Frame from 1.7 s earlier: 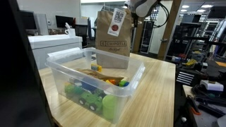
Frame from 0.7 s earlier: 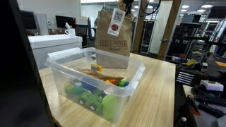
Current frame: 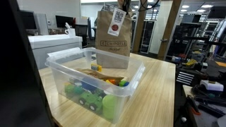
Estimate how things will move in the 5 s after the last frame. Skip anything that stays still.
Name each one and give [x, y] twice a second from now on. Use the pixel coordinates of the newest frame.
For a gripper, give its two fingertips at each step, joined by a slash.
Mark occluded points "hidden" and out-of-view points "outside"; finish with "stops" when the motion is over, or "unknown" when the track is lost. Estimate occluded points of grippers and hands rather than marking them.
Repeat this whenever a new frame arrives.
large brown Chipotle paper bag: [113, 40] [113, 40] [113, 40] [113, 40] [112, 39] [112, 39] [115, 40] [120, 42] [126, 43] stops
small brown paper bag: [123, 4] [119, 4] [116, 3] [110, 3] [108, 3] [100, 8] [77, 32] [56, 59] hidden hidden hidden
aluminum foil lid: [111, 10] [109, 9] [108, 7] [105, 5] [102, 5] [100, 9] [100, 18] [108, 17] [122, 12] hidden hidden
gripper: [127, 15]/[127, 15] [125, 11]/[125, 11] [120, 13]/[120, 13] [116, 14]/[116, 15] [114, 15]/[113, 15] [114, 14]/[113, 16] [116, 15]/[114, 19] [128, 26]/[128, 28] [137, 31]/[137, 32] [138, 29]/[138, 31] [140, 20]/[141, 25]

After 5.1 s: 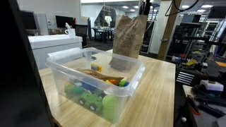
gripper: [140, 18]/[142, 23] [138, 8]/[139, 13] [130, 6]/[133, 14] [127, 9]/[131, 19] [129, 13]/[129, 21] [132, 17]/[128, 23] [135, 19]/[128, 27] [137, 21]/[129, 28] [140, 9]/[131, 13] [140, 8]/[133, 9] [136, 22]/[130, 24]

